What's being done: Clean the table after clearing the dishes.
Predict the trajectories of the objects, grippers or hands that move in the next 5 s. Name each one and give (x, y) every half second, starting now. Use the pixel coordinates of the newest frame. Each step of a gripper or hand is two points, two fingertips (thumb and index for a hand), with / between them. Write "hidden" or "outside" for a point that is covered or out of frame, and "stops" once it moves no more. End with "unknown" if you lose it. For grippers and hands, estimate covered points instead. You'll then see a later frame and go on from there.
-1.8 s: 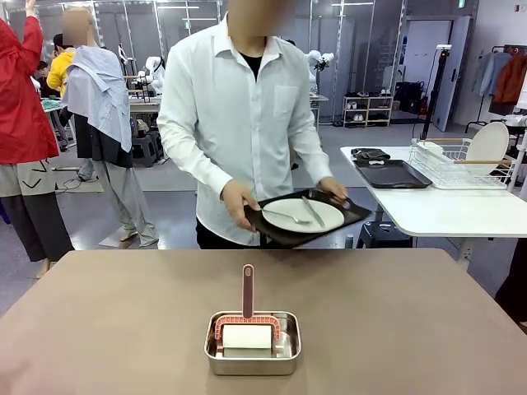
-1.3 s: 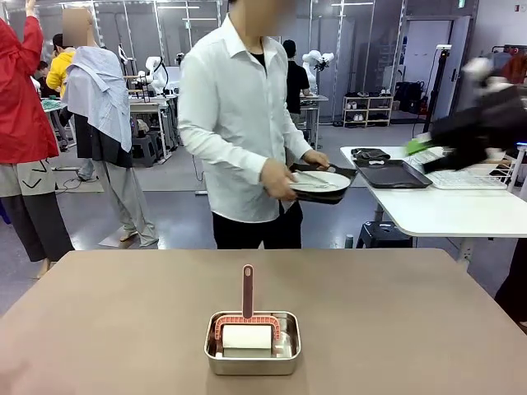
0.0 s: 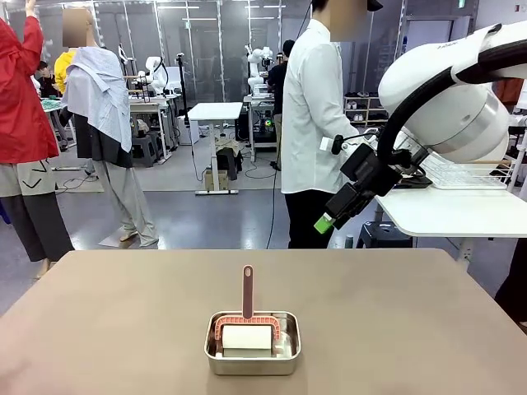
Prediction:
pink-handled lint roller: (248, 318) (248, 318) (248, 318) (248, 318) (248, 318) (248, 318) (247, 316) (246, 312) (267, 290) (311, 252) (324, 259)
robot's right gripper: (332, 229)/(317, 231) (286, 238)/(284, 250) (259, 246)/(263, 257) (253, 261)/(251, 271) (253, 279)/(250, 288) (249, 292)/(247, 298) (250, 302)/(249, 303) (248, 301)/(248, 303) (251, 262)/(249, 264) (331, 240)/(326, 237) (351, 256)/(346, 250)

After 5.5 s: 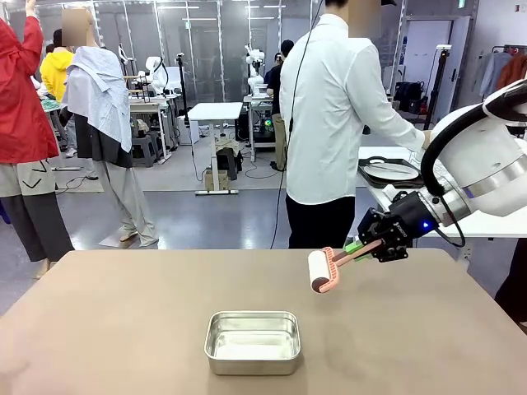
pink-handled lint roller: (336, 265) (323, 281) (320, 292) (342, 292) (381, 292) (403, 292) (421, 292) (437, 287) (443, 267) stops
round white plate: (392, 172) (392, 172) hidden (392, 172) (392, 172) (392, 172) (392, 172) (392, 172) (392, 172) (392, 171) (389, 158)
silver table knife: (394, 170) (394, 170) hidden hidden (385, 124) hidden hidden (422, 119) (445, 140) (445, 146) (445, 146)
dark dishcloth: (364, 129) hidden hidden hidden (384, 129) (380, 128) (379, 130) (377, 130) hidden hidden hidden
human hand on the left: (440, 136)/(441, 142) outside outside (387, 141)/(388, 148) (384, 127)/(383, 136) outside outside (416, 126)/(414, 134) (437, 141)/(436, 149) (418, 166)/(419, 175) outside
robot's right gripper: (353, 259)/(347, 253) (337, 276)/(331, 270) (330, 286)/(324, 281) (359, 285)/(353, 279) (400, 282)/(393, 278) (416, 281)/(408, 278) (434, 279)/(426, 278) (450, 277)/(441, 276) (459, 251)/(449, 251) stops

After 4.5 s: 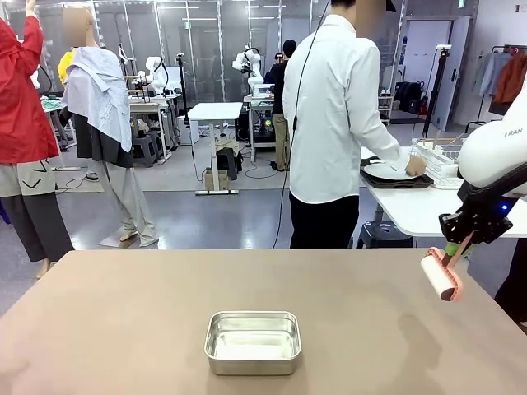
pink-handled lint roller: (446, 267) (446, 267) (446, 267) (377, 251) (310, 258) (288, 269) (267, 283) (256, 298) (254, 309) (255, 316) (255, 316)
round white plate: (392, 171) (389, 158) (386, 146) (389, 142) hidden hidden hidden hidden hidden hidden hidden
human hand on the left: (418, 166)/(419, 175) outside outside outside outside outside outside outside outside outside (411, 185)/(403, 193)
robot's right gripper: (460, 253)/(451, 253) (460, 253)/(451, 252) (461, 253)/(451, 252) (390, 226)/(383, 229) (290, 256)/(288, 263) (270, 261)/(269, 270) (268, 267)/(268, 275) (252, 282)/(252, 288) (253, 296)/(252, 302) (256, 299)/(255, 305) (255, 290)/(254, 309)

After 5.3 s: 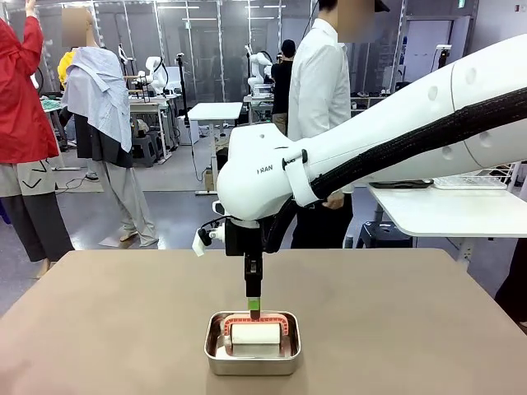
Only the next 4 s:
human hand on the left: (343, 200)/(334, 208) (348, 199)/(340, 207) (351, 196)/(343, 203) (339, 197)/(332, 204) (262, 213)/(257, 221) (203, 228)/(199, 236) (215, 238)/(211, 245) (228, 248)/(223, 254) (226, 250)/(222, 257)
human hand on the right: outside outside outside outside outside (291, 221)/(293, 229) (302, 233)/(306, 241) (314, 246)/(318, 254) (315, 251)/(319, 260)
robot's right gripper: (254, 292)/(253, 309) (255, 284)/(254, 308) (256, 284)/(254, 308) (256, 284)/(254, 308) (264, 267)/(260, 288) (329, 200)/(312, 199) (479, 240)/(465, 213) outside outside

